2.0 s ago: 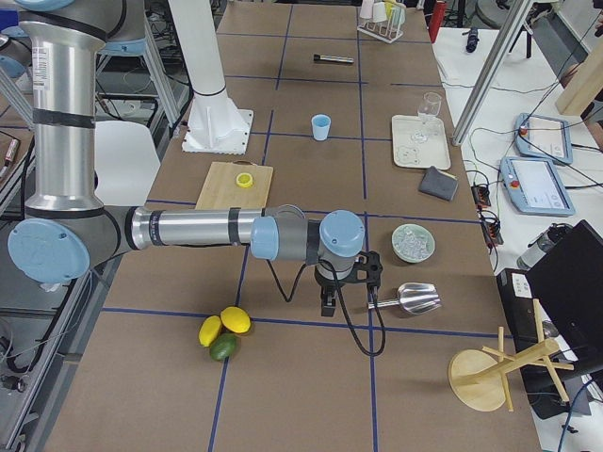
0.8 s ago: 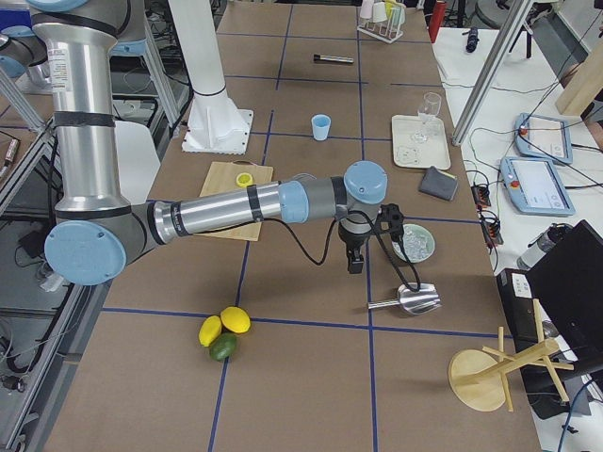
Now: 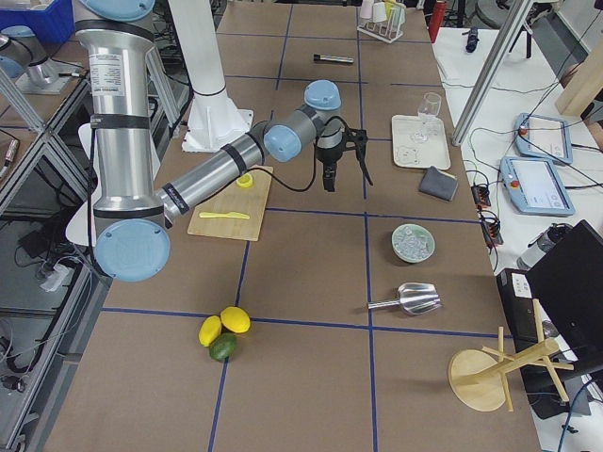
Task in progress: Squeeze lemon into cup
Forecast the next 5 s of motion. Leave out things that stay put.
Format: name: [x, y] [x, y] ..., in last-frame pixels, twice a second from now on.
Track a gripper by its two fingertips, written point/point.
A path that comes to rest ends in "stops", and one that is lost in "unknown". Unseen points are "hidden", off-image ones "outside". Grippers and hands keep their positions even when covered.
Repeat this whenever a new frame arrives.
robot's right gripper: [333, 169]/[331, 192] [304, 157]/[300, 179] [274, 154]/[271, 173] [259, 156]/[255, 174] [253, 163]/[249, 181] [253, 168]/[249, 185] [250, 169]/[247, 187] [249, 171]/[246, 186] [249, 173]/[247, 185] [248, 170]/[246, 182] [253, 171]/[251, 178]

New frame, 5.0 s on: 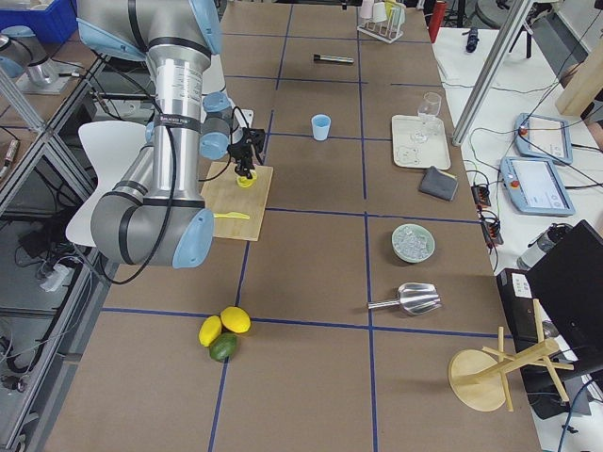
yellow lemon slice: [250, 174] [254, 169] [267, 154] [281, 138] [295, 122] [313, 116] [330, 111] [327, 116] hidden hidden hidden
robot's right gripper: [252, 170]/[250, 179] [260, 168]/[258, 174] [265, 162]/[263, 168] [275, 147]/[273, 154] [299, 116]/[297, 122] [326, 106]/[324, 111] [333, 107]/[331, 112] [330, 112]/[328, 118] [328, 112]/[324, 121] [326, 109]/[322, 120] [324, 109]/[318, 124]

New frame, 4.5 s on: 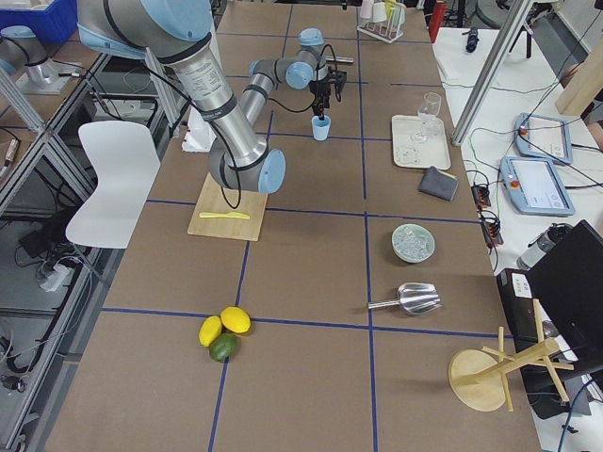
steel muddler with black tip: [334, 59] [334, 59] [334, 59] [334, 59] [334, 59] [334, 59] [334, 59] [334, 59] [338, 55] [345, 49] [359, 37]
robot's left gripper: [348, 1]/[343, 9] [352, 2]/[347, 10] [346, 23]/[343, 31] [339, 39]/[335, 48] [340, 50]/[337, 58] [339, 53]/[337, 62] [339, 53]/[337, 63] [338, 54]/[337, 63] [338, 59]/[337, 62] [346, 51]/[345, 55] [365, 34]/[364, 38]
robot's right gripper: [326, 109]/[321, 120] [324, 110]/[318, 125] [336, 125]/[335, 141] [351, 145]/[353, 163] [354, 152]/[358, 172] [355, 152]/[358, 172] [355, 152]/[358, 172] [356, 151]/[359, 172] [356, 151]/[360, 172] [356, 152]/[359, 173] [355, 157]/[357, 177]

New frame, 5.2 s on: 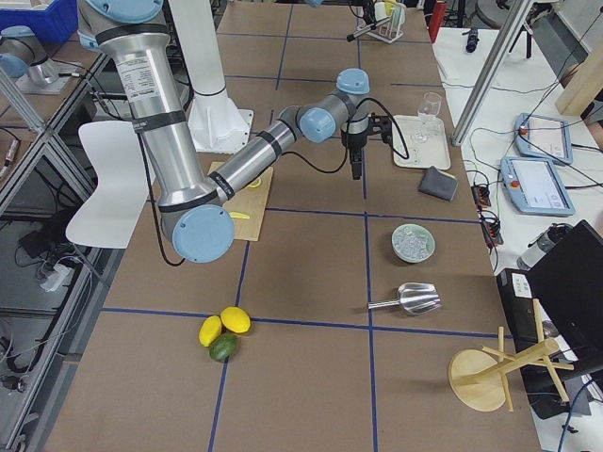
steel muddler with black tip: [367, 29] [365, 32] [363, 35] [359, 39] [350, 51] [341, 63] [333, 75] [332, 86] [332, 98] [330, 104] [328, 107]
robot's left gripper: [373, 25]/[372, 29] [375, 26]/[374, 30] [373, 28]/[371, 31] [365, 31]/[363, 35] [352, 41]/[350, 44] [340, 53]/[338, 56] [337, 69]/[335, 72] [336, 82]/[334, 86] [336, 90]/[334, 94] [333, 99]/[331, 103] [332, 101]/[329, 105]
robot's right gripper: [354, 158]/[356, 179] [352, 161]/[354, 181] [352, 176]/[354, 198] [353, 211]/[356, 237] [354, 251]/[360, 282] [350, 262]/[357, 294] stops

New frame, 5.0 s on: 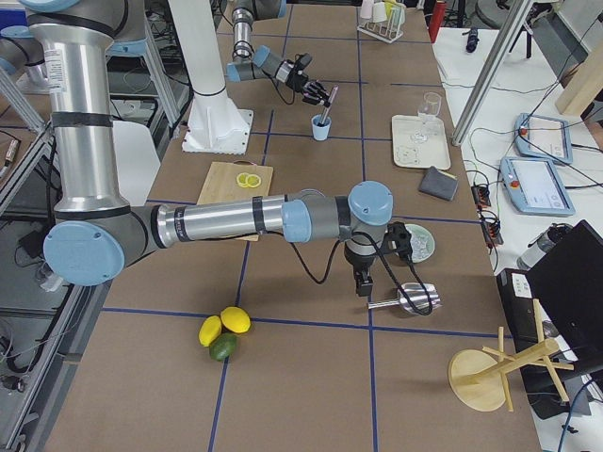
steel muddler with black tip: [328, 108] [326, 92] [327, 80] [334, 76] [338, 72] [336, 67] [334, 63] stops
robot's left gripper: [332, 101]/[329, 105] [330, 85]/[327, 89] [335, 72]/[331, 75] [350, 69]/[345, 72] [344, 69]/[340, 72] [338, 68]/[336, 72] [332, 63]/[331, 67] [338, 57]/[337, 62] [337, 58]/[336, 62] [336, 59]/[335, 64] [336, 58]/[336, 67]

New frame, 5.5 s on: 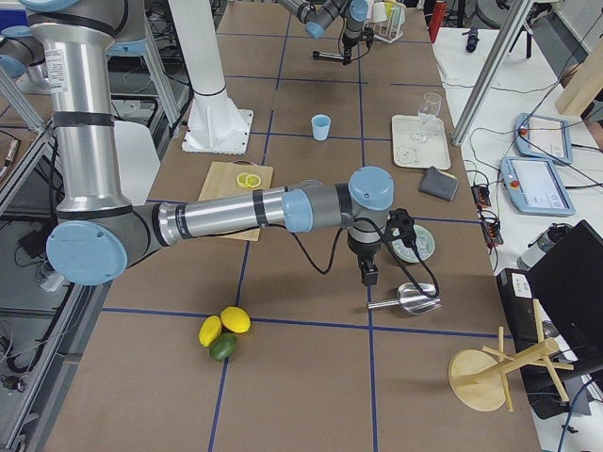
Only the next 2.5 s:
robot's left gripper: [344, 48]/[343, 63] [361, 23]/[359, 36] outside/[360, 6] outside outside outside
robot's right gripper: [357, 250]/[366, 280] [356, 252]/[364, 282] [354, 256]/[361, 287] [349, 263]/[355, 295] [345, 268]/[350, 300] [344, 269]/[348, 301]

